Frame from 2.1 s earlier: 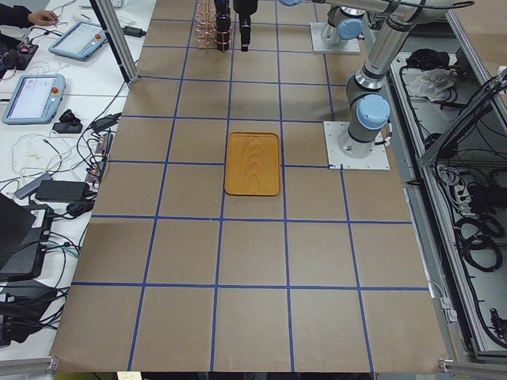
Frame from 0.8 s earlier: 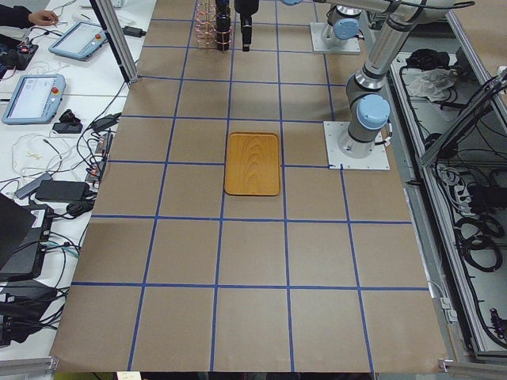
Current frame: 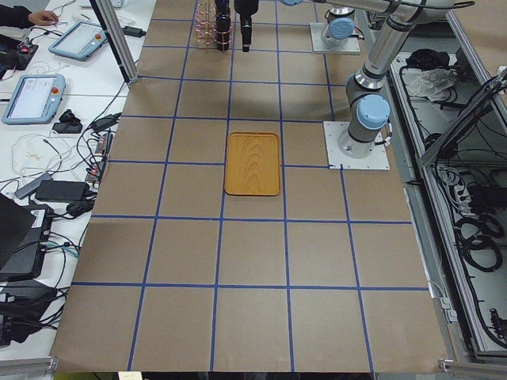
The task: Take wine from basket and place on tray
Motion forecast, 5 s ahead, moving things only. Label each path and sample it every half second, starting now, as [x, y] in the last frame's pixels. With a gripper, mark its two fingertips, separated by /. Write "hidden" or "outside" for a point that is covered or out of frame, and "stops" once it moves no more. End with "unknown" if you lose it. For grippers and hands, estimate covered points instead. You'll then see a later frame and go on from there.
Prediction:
dark wine bottle: [223, 24] [223, 24] [223, 24] [223, 20] [223, 13] [223, 6] hidden hidden [248, 33] [247, 45] [246, 56]
robot's right gripper: outside outside outside outside outside outside outside outside [249, 15]/[250, 10] [244, 35]/[246, 30] [243, 41]/[245, 36]

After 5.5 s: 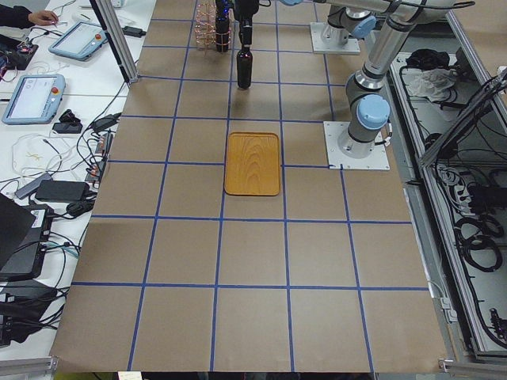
dark wine bottle: [245, 67] [245, 69] [246, 70] [246, 70] [246, 70] [246, 70] [246, 70] [246, 70] [247, 72] [250, 96] [253, 120]
robot's left gripper: [247, 51]/[245, 35] [246, 51]/[245, 35] [246, 51]/[245, 35] [246, 52]/[245, 35] [244, 54]/[242, 37] [243, 48]/[240, 33] [246, 49]/[244, 36] [247, 52]/[247, 43] [248, 50]/[247, 45] [248, 55]/[248, 50] [253, 97]/[253, 91]
robot's right gripper: [245, 47]/[246, 42] [247, 50]/[248, 46] [246, 51]/[248, 43] [237, 27]/[238, 15] outside outside outside stops

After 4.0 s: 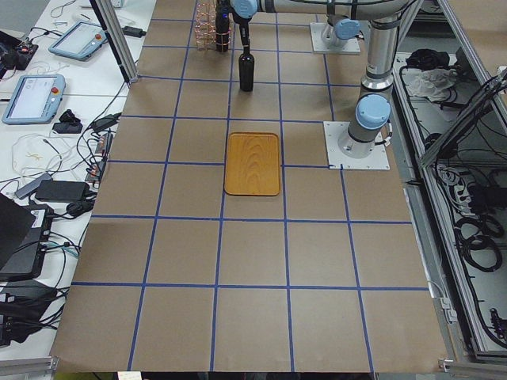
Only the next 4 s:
dark wine bottle: [246, 70] [249, 94] [253, 118] [254, 135] [253, 144] stops
robot's left gripper: [248, 50]/[248, 45] [248, 54]/[248, 49] [252, 93]/[252, 87] [257, 121]/[257, 114] [254, 131]/[255, 124] [254, 133]/[255, 121] [248, 114]/[249, 95] [234, 70]/[232, 53] [229, 51]/[226, 35]

